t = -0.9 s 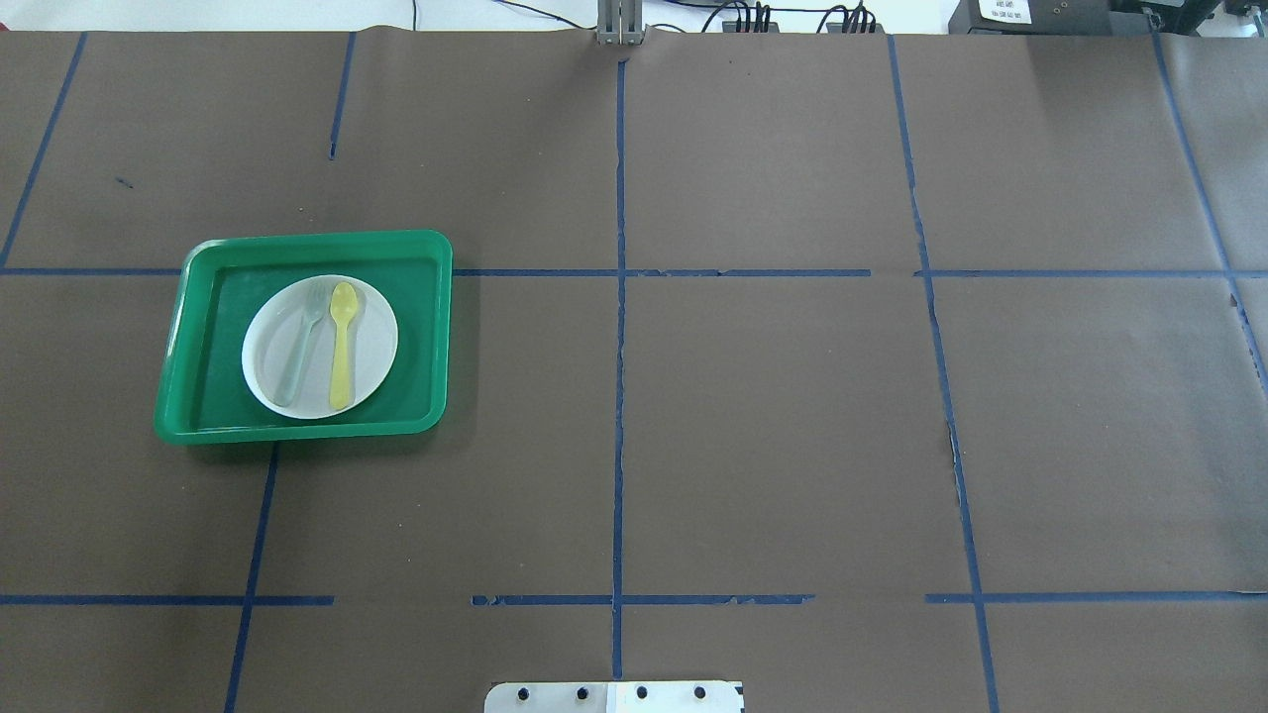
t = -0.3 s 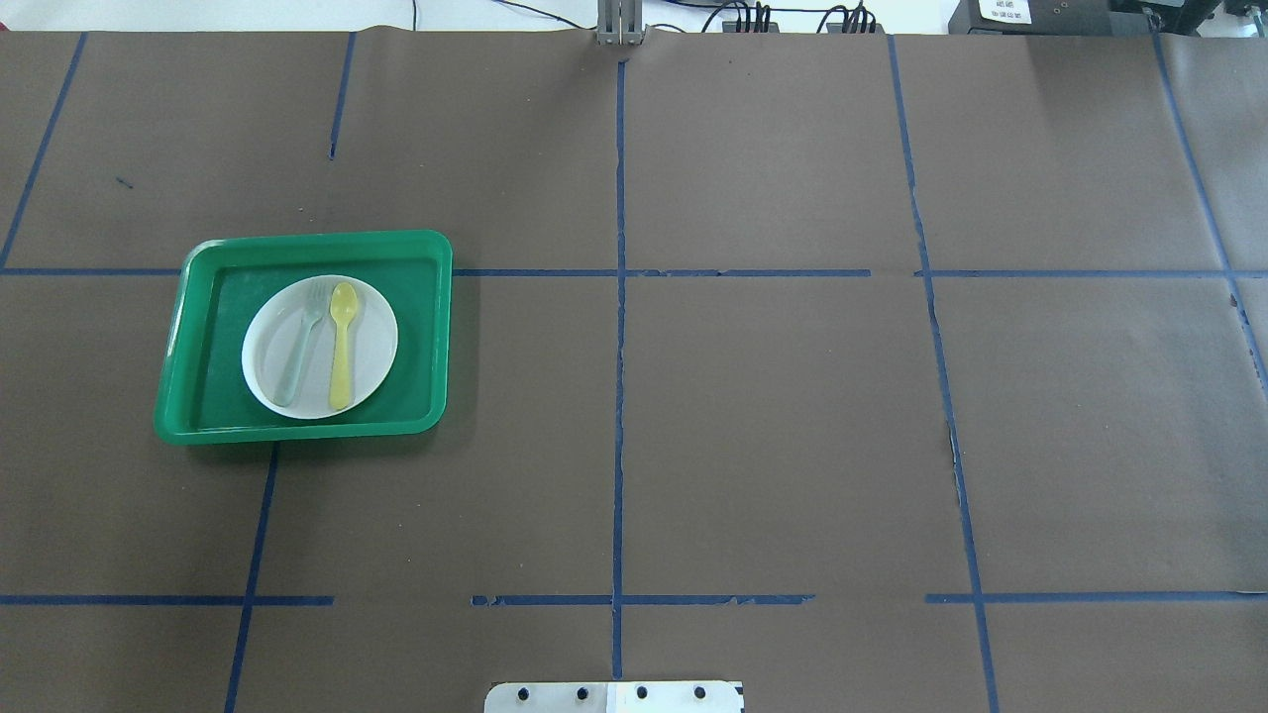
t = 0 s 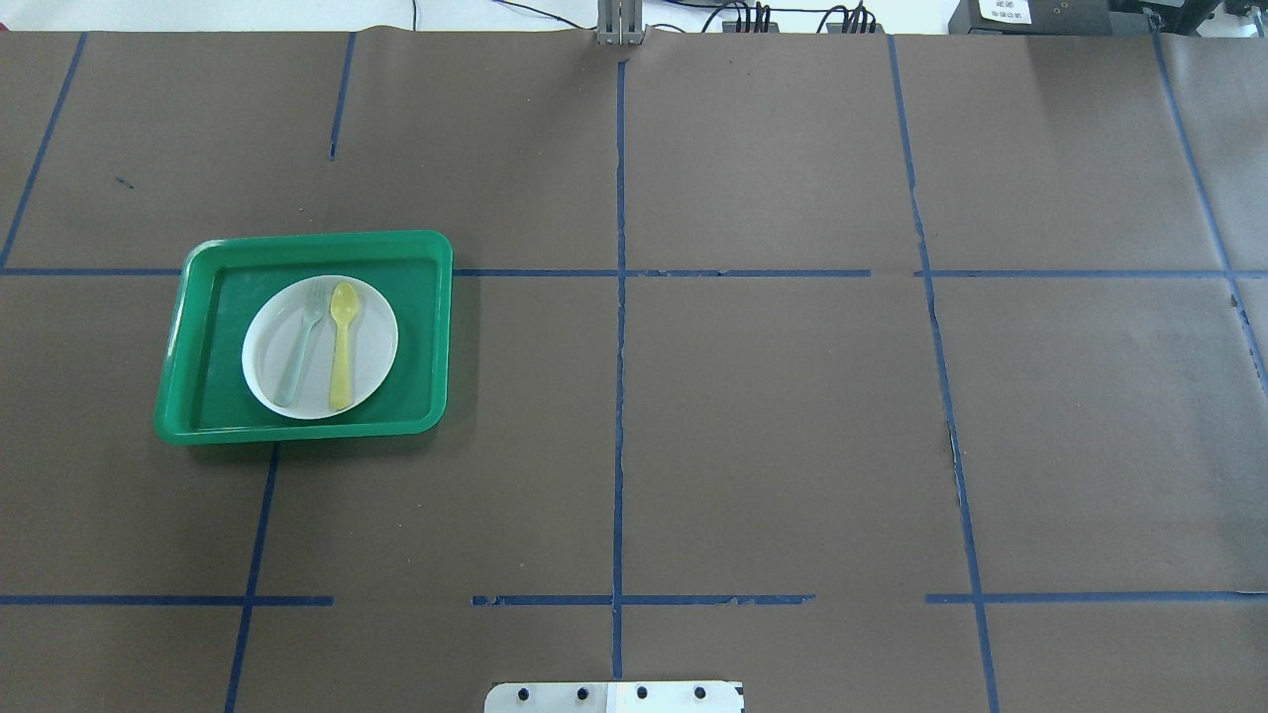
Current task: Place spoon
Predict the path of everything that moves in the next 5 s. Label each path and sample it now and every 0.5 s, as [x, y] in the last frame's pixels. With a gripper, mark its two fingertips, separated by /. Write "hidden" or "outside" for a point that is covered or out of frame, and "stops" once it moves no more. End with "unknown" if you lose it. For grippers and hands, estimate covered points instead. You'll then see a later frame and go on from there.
yellow plastic spoon: [343, 341] [343, 341] [343, 341] [343, 341] [343, 341] [343, 341] [343, 340] [340, 336] [337, 332] [337, 328] [367, 324]
robot's left gripper: outside [20, 223]/[99, 239] [224, 286]/[300, 286] [286, 323]/[356, 322] [302, 345]/[366, 343] [321, 349]/[358, 348] [321, 351]/[354, 350] [327, 352]/[358, 352] [338, 355]/[355, 355] [324, 337]/[338, 336] [342, 299]/[356, 297]

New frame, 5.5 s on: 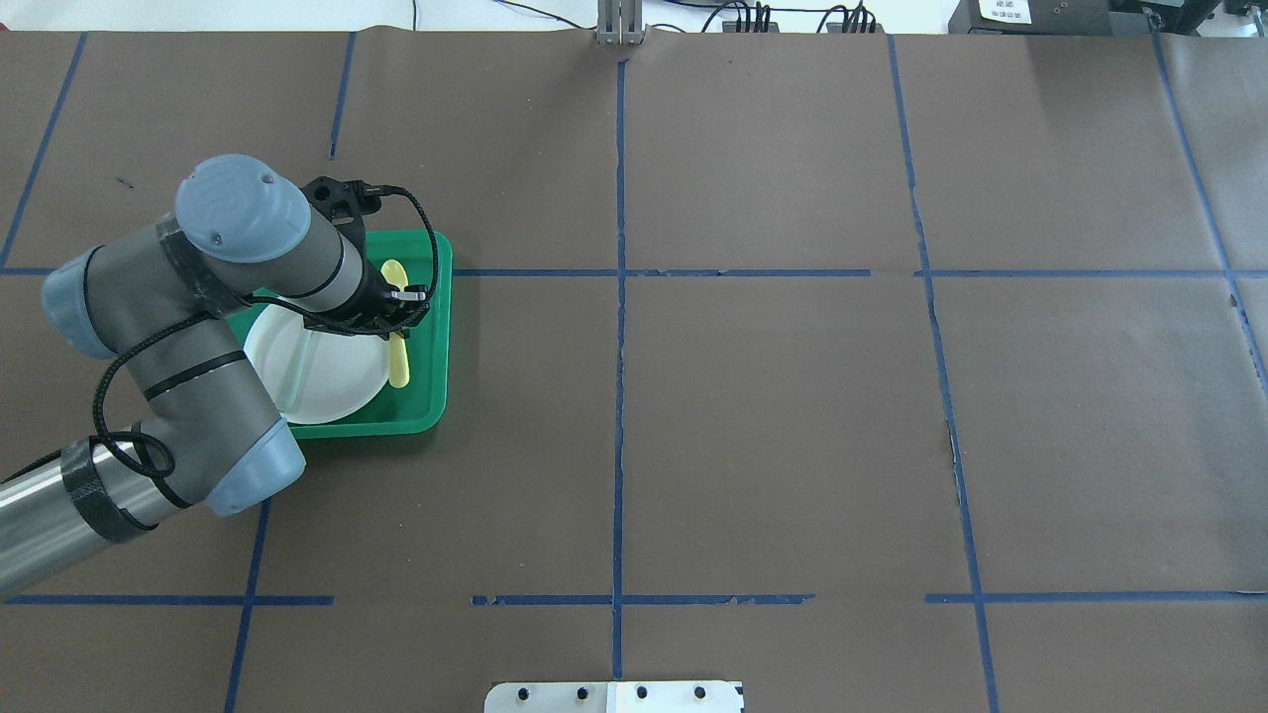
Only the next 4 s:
yellow plastic spoon: [396, 319] [410, 338] [416, 347] stops
robot's left gripper: [388, 331]/[402, 330] [405, 352]/[420, 350] [389, 342]/[426, 339] [328, 276]/[398, 280] [113, 216]/[193, 237] outside outside outside outside

